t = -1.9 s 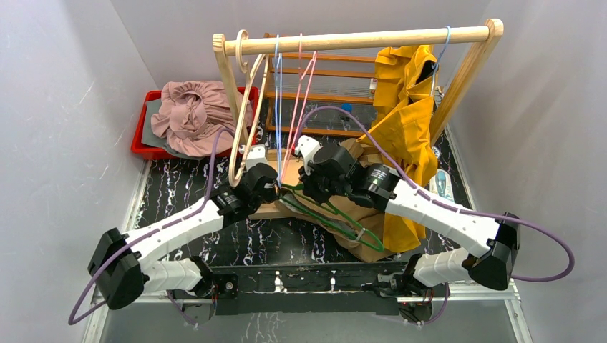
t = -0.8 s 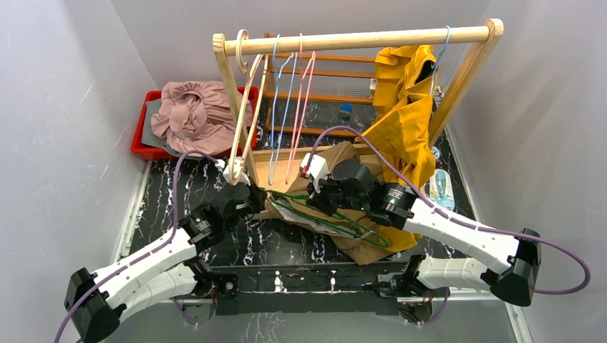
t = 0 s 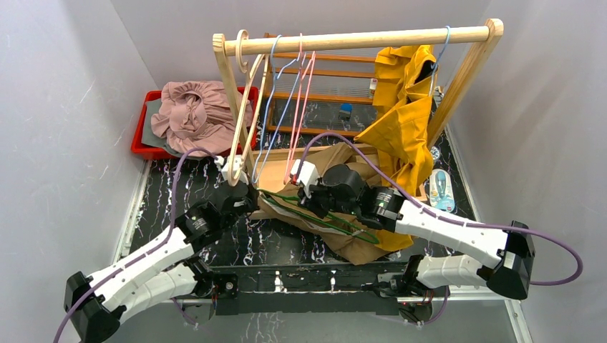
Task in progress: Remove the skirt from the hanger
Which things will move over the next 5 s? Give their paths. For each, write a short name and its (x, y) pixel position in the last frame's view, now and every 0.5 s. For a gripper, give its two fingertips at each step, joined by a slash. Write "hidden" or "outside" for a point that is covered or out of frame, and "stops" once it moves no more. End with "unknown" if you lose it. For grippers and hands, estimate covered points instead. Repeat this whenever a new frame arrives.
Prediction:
green plastic hanger: (321, 214) (329, 212) (338, 212) (346, 214) (342, 212) (339, 212) (337, 209) (335, 205) (337, 207) (340, 212) (341, 213)
brown skirt: (337, 207) (343, 204) (349, 203) (353, 204) (352, 206) stops
robot's left gripper: (255, 189)/(256, 189) (268, 188)/(269, 189) (255, 188)/(269, 187) (267, 192)/(282, 193) (275, 193)/(285, 194) (275, 189)/(283, 190) (277, 185)/(282, 185) (272, 172)/(274, 172) (268, 182)/(275, 183) (265, 184)/(278, 187) (273, 178)/(280, 180)
robot's right gripper: (300, 203)/(300, 203) (309, 207)/(309, 207) (321, 206)/(321, 206) (321, 198)/(321, 197) (315, 191)/(315, 191) (313, 185)/(314, 185) (313, 184)/(313, 184) (315, 179)/(315, 179) (317, 185)/(317, 185) stops

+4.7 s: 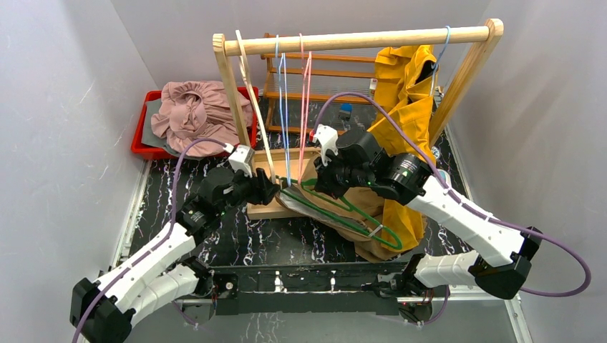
green plastic hanger: (341, 213) (341, 212) (341, 211) (340, 211) (338, 210) (341, 211) (340, 210) (338, 209) (340, 208) (354, 214) (352, 214)
robot's left gripper: (266, 182)/(279, 185) (273, 178)/(281, 180) (277, 174)/(283, 176) (280, 174)/(286, 175) (282, 175)/(283, 175) (280, 190)/(281, 190) (275, 192)/(276, 192) (268, 186)/(269, 186) (268, 172)/(268, 172) (267, 182)/(280, 184) (284, 185)/(292, 190)
robot's right gripper: (316, 187)/(316, 187) (315, 186)/(315, 186) (315, 186)/(315, 185) (314, 184)/(314, 184) (313, 183)/(313, 183) (319, 190)/(319, 190) (316, 193)/(316, 193) (319, 194)/(319, 194) (324, 206)/(325, 206) (331, 200)/(331, 200) (322, 188)/(322, 188)

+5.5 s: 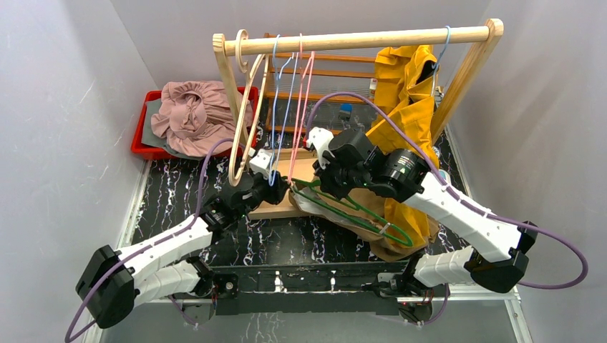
green plastic hanger: (352, 212) (351, 212) (350, 210) (348, 210) (346, 208) (343, 208) (340, 208) (337, 208) (334, 207) (334, 199) (333, 191)
robot's left gripper: (282, 178)/(290, 182) (284, 178)/(290, 180) (287, 176)/(293, 178) (289, 175)/(296, 177) (289, 178)/(290, 178) (278, 179)/(279, 179) (278, 182)/(279, 182) (271, 180)/(272, 180) (275, 173)/(275, 174) (264, 178)/(280, 181) (273, 178)/(288, 182)
robot's right gripper: (322, 188)/(322, 188) (321, 188)/(322, 188) (319, 187)/(319, 187) (318, 186)/(319, 185) (318, 185)/(318, 185) (320, 191)/(320, 191) (314, 192)/(314, 192) (318, 194)/(318, 194) (316, 204)/(316, 204) (330, 197)/(330, 197) (344, 167)/(344, 167)

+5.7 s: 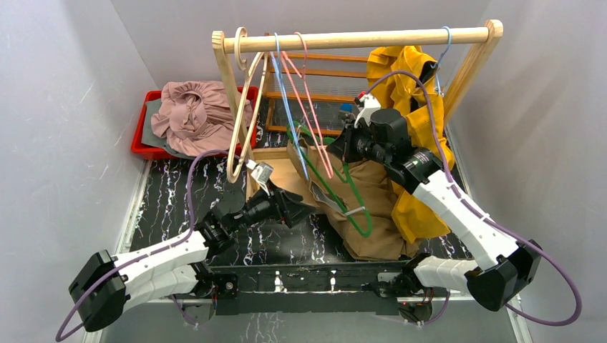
green plastic hanger: (333, 179) (333, 181) (330, 178) (330, 177) (331, 176) (333, 176) (336, 175) (338, 173) (340, 171) (344, 168) (347, 161)
wooden hanger: (244, 110) (251, 108) (258, 106) (259, 107) (261, 108) (262, 108) (264, 107) (264, 105) (264, 103) (266, 106) (260, 106)
robot's left gripper: (302, 197)/(315, 207) (282, 191)/(295, 194) (334, 202)/(340, 218) (346, 206)/(348, 220) (350, 211)/(350, 216) (356, 212)/(356, 215) (352, 210)/(353, 211) (352, 205)/(353, 206) (351, 205)/(351, 205) (363, 205)/(364, 206) (338, 206)/(350, 231)
robot's right gripper: (328, 147)/(328, 147) (331, 160)/(331, 160) (321, 147)/(321, 147) (317, 147)/(317, 147) (316, 148)/(316, 148) (310, 153)/(310, 153) (330, 141)/(330, 141) (335, 134)/(335, 134) (344, 129)/(344, 129) (343, 135)/(343, 135) (338, 123)/(338, 123)

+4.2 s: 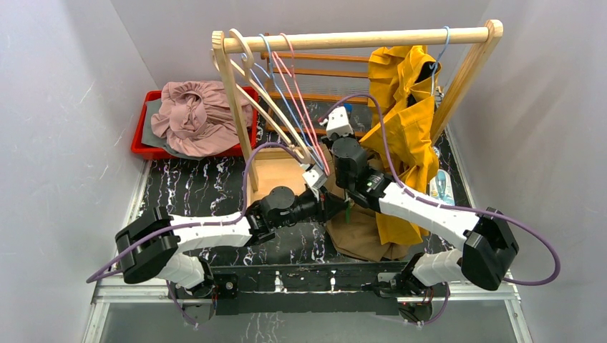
green plastic hanger: (340, 171) (347, 166) (345, 158) (341, 159) (341, 152) (337, 145) (336, 143) (338, 141) (340, 133) (335, 132) (331, 142)
brown skirt: (361, 204) (360, 202) (356, 197) (355, 197) (355, 193) (355, 193) (354, 192) (354, 191) (352, 186) (349, 184) (350, 190)
robot's left gripper: (349, 205)/(350, 205) (364, 207)/(364, 208) (333, 203)/(348, 227) (334, 203)/(352, 224) (342, 205)/(343, 206) (339, 206)/(340, 207) (338, 206)/(339, 207) (345, 210)/(346, 212) (333, 224)/(342, 249) (354, 199)/(369, 224) (346, 187)/(364, 213)
robot's right gripper: (345, 129)/(345, 129) (341, 133)/(341, 133) (336, 125)/(336, 125) (340, 123)/(340, 123) (344, 117)/(344, 117) (343, 111)/(343, 111) (343, 106)/(343, 106) (345, 105)/(345, 105) (349, 91)/(349, 91) (338, 102)/(338, 102) (321, 117)/(322, 117)

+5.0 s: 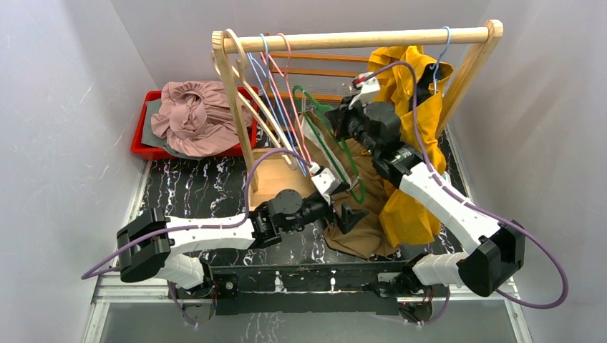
green plastic hanger: (331, 142) (330, 146) (328, 147) (330, 140) (331, 140) (329, 143) (329, 151) (328, 154) stops
wooden hanger: (256, 106) (248, 108) (238, 112) stops
blue wire hanger: (277, 110) (271, 112) (270, 108) stops
robot's left gripper: (350, 186)/(369, 211) (344, 183)/(360, 212) (353, 186)/(362, 201) (351, 189)/(355, 194) (362, 223)/(363, 224) (336, 204)/(350, 234) (340, 196)/(354, 223) (352, 192)/(361, 208) (359, 204)/(361, 208) (332, 204)/(347, 234) (332, 198)/(349, 222)
robot's right gripper: (328, 111)/(328, 111) (322, 117)/(322, 117) (317, 119)/(317, 119) (324, 113)/(324, 113) (324, 114)/(325, 114) (317, 109)/(317, 109) (315, 119)/(315, 119) (313, 121)/(313, 121) stops

